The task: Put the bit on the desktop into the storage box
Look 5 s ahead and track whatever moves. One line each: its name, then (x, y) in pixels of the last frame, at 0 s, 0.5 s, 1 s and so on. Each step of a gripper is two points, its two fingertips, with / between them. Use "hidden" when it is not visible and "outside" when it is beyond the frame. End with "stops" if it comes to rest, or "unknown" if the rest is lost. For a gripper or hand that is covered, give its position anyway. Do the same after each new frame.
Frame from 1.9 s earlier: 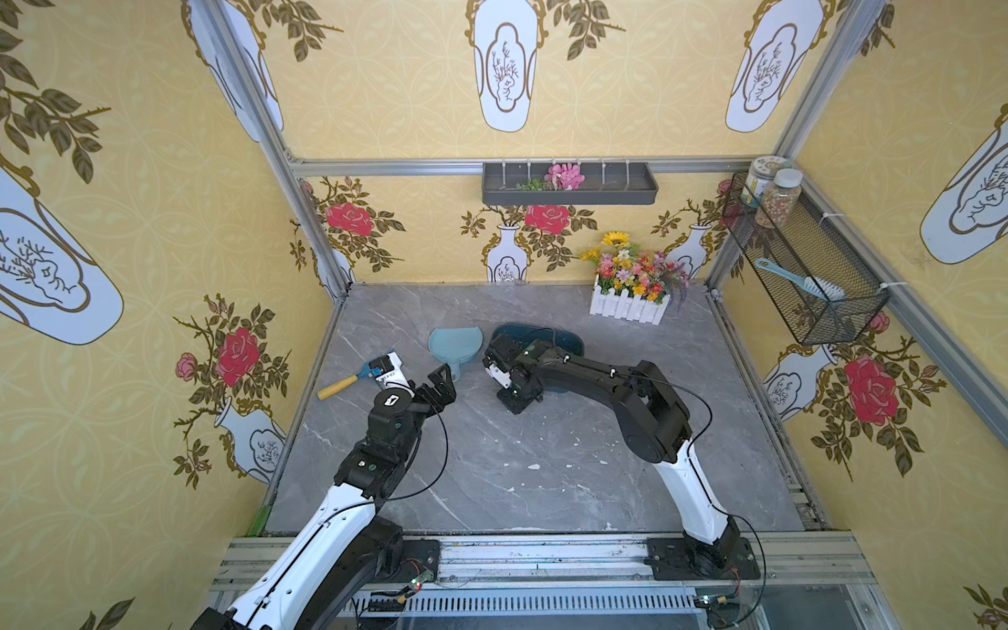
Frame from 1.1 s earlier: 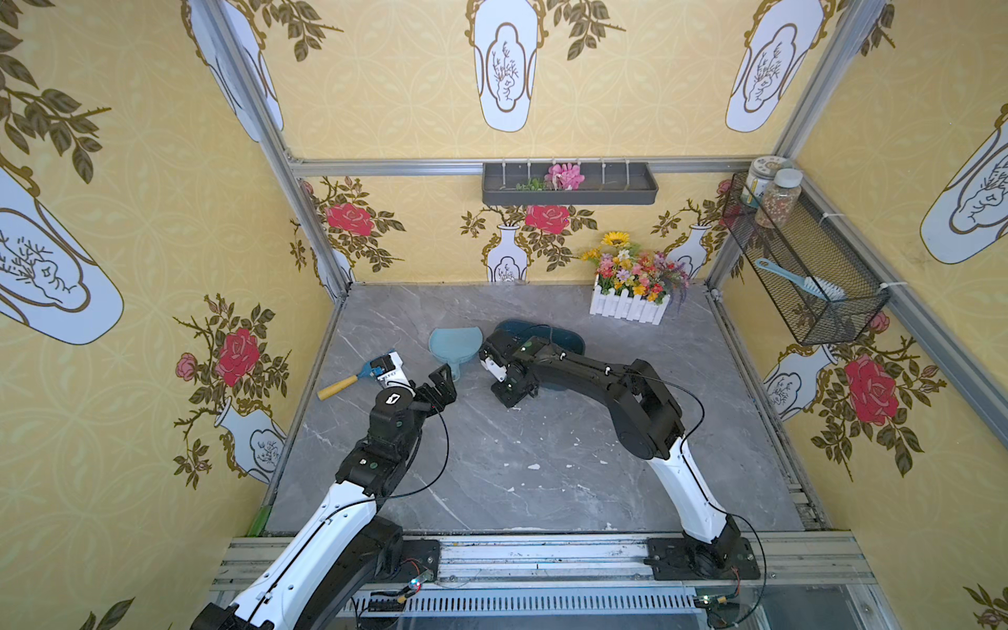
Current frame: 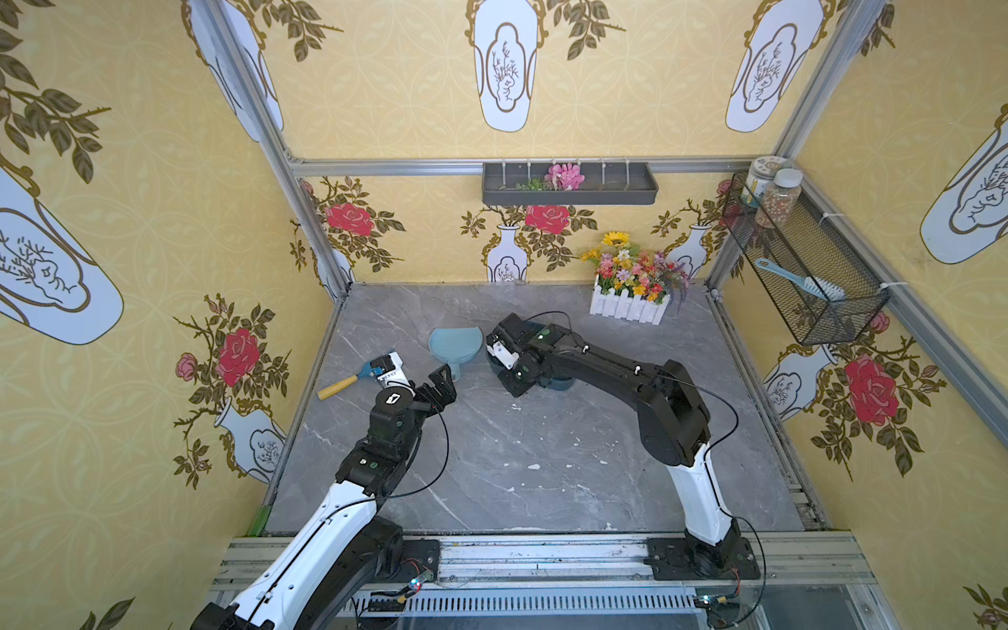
robot's right gripper: (512, 386)/(516, 382) (541, 356)/(545, 353) (557, 349)/(561, 346) (560, 351)/(566, 348) (558, 349)/(572, 343) (533, 374)/(552, 362) (508, 410)/(533, 390) (513, 411)/(537, 394) (517, 402)/(536, 390) (514, 391)/(523, 385) (519, 389)/(523, 387)

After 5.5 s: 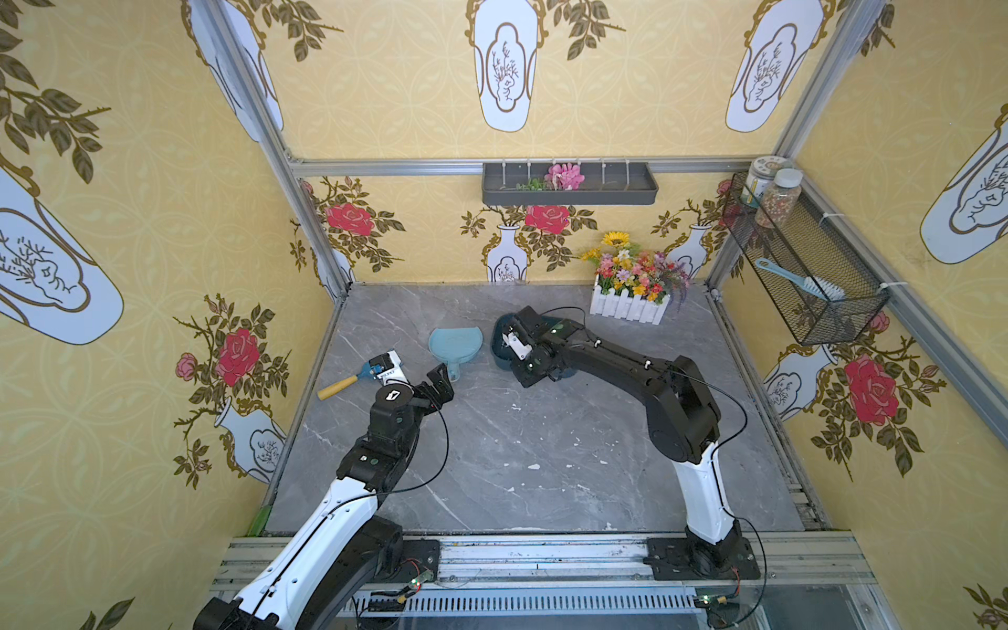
robot's left gripper: (408, 381)/(444, 366) (408, 381)/(444, 366) (408, 381)/(444, 366) (408, 381)/(444, 366) (408, 381)/(444, 365) (405, 381)/(440, 365) (400, 382)/(436, 365) (392, 381)/(428, 363) (379, 385)/(418, 369) (366, 386)/(406, 368) (363, 380)/(403, 363)
robot's right gripper: (523, 376)/(527, 373) (544, 338)/(548, 336) (553, 331)/(558, 329) (549, 334)/(562, 329) (557, 335)/(581, 326) (589, 345)/(619, 339) (631, 352)/(667, 356) (662, 361)/(697, 371) (666, 364)/(703, 374) (661, 354)/(700, 360) (657, 354)/(697, 359)

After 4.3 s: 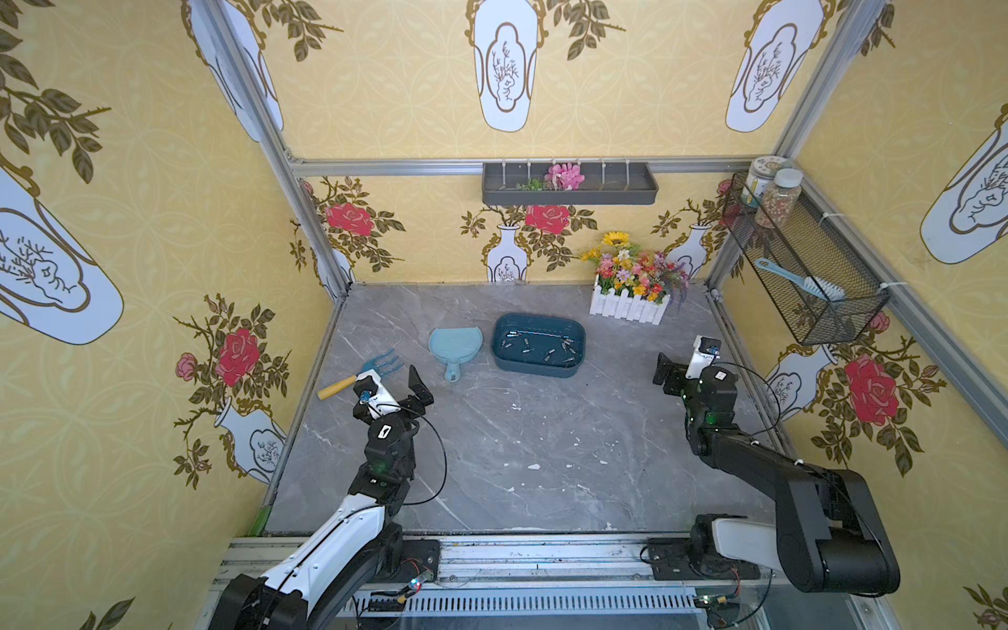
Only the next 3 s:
robot's right gripper: (661, 355)/(699, 362) (658, 356)/(697, 362) (658, 371)/(698, 376) (650, 384)/(689, 388) stops

